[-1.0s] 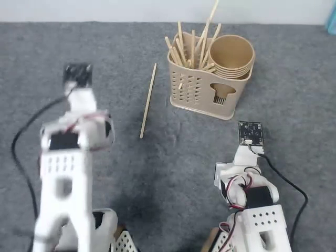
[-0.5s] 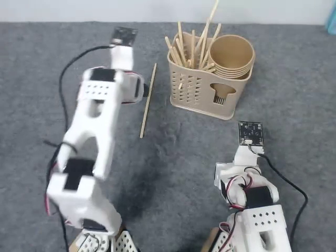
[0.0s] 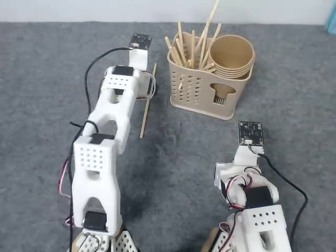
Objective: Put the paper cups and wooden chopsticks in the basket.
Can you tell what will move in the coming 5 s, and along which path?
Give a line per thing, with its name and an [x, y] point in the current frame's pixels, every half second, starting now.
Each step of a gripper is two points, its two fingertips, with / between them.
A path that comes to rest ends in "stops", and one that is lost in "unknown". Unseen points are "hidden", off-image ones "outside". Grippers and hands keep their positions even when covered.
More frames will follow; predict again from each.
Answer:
wooden chopstick: [149, 100] hidden hidden [117, 98] [111, 103] [109, 77] hidden [182, 45] [184, 49] [185, 55] [186, 56]
left gripper: [140, 93]/[151, 94] [137, 88]/[142, 89] [128, 85]/[132, 86] [118, 83]/[122, 83] [107, 79]/[112, 79] [101, 63]/[108, 62] [127, 12]/[134, 12] [175, 0]/[180, 0] [165, 4]/[179, 4] [141, 9]/[165, 9] [84, 60]/[89, 59]

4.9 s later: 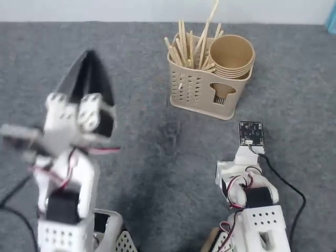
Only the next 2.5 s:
left gripper: [88, 50]/[93, 50] [68, 98]/[71, 98] [85, 130]/[88, 129] [96, 153]/[99, 153] [97, 161]/[100, 161] [97, 161]/[100, 161]
right gripper: [228, 166]/[232, 166] [228, 156]/[232, 155] [233, 166]/[237, 166] [237, 173]/[241, 173] stops

